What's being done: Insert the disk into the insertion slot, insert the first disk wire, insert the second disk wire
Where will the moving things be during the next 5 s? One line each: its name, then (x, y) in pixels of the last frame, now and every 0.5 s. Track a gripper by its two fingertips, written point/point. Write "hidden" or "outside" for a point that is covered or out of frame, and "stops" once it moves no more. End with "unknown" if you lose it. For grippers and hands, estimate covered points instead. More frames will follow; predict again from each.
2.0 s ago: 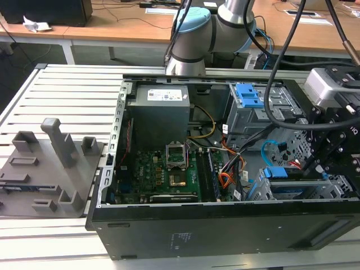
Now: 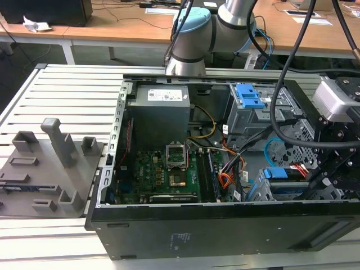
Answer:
multicolored disk power cable: (301, 170) (300, 170) (298, 166) (296, 163) stops
gripper: (312, 181)/(314, 185) (311, 180)/(313, 183) (305, 170)/(307, 173) (304, 164)/(306, 167) (304, 163)/(306, 166) (304, 163)/(306, 166) (304, 163)/(306, 166) (304, 164)/(305, 167) stops

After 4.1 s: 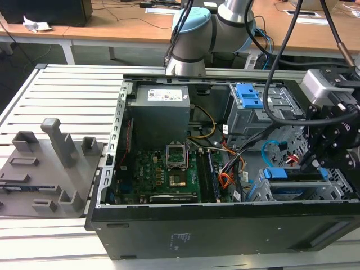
gripper: (303, 166)/(304, 169) (303, 166)/(304, 169) (303, 166)/(305, 169) (303, 163)/(307, 170) (307, 157)/(311, 162) (315, 152)/(315, 152) (315, 152)/(315, 152) (313, 152)/(314, 152) (309, 152)/(309, 152) (305, 152)/(306, 152) (305, 152)/(305, 152)

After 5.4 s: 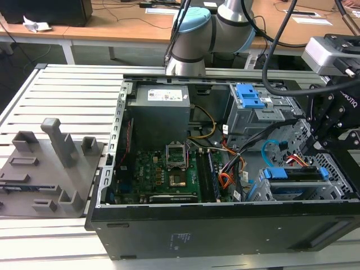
gripper: (305, 152)/(305, 152) (305, 151)/(305, 153) (302, 145)/(309, 159) (301, 144)/(310, 160) (299, 143)/(308, 158) (298, 143)/(309, 158) (298, 142)/(309, 157) (295, 137)/(305, 152) (285, 136)/(295, 150) (278, 139)/(287, 153) (276, 141)/(285, 155)

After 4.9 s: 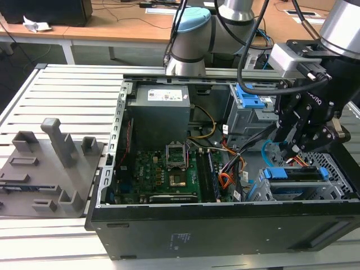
blue SATA data cable: (271, 150) (272, 150) (273, 150) (273, 151) (274, 152) (275, 153) (276, 153) (277, 153) (277, 153) (280, 153) (282, 154)
gripper: (276, 141)/(285, 155) (279, 147)/(281, 150) (280, 148)/(281, 150) (283, 152)/(285, 155) (284, 154)/(285, 157) (283, 154)/(285, 157) (283, 153)/(284, 156) (283, 153)/(284, 156) (283, 153)/(284, 156) (287, 153)/(288, 156) (288, 155)/(289, 158)

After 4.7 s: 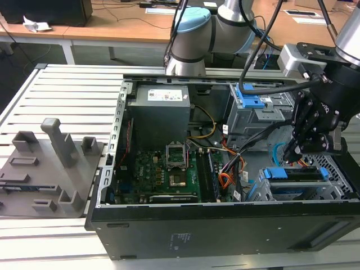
gripper: (288, 154)/(289, 157) (289, 156)/(290, 159) (291, 160)/(292, 162) (293, 163)/(294, 166) (294, 165)/(295, 167) (294, 166)/(295, 169) (294, 167)/(295, 170) (294, 164)/(296, 171) (300, 156)/(302, 162) (307, 149)/(307, 150) (309, 146)/(309, 147)

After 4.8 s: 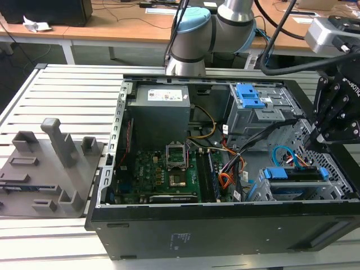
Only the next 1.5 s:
gripper: (309, 147)/(309, 147) (308, 145)/(308, 145) (301, 145)/(301, 146) (301, 145)/(301, 146)

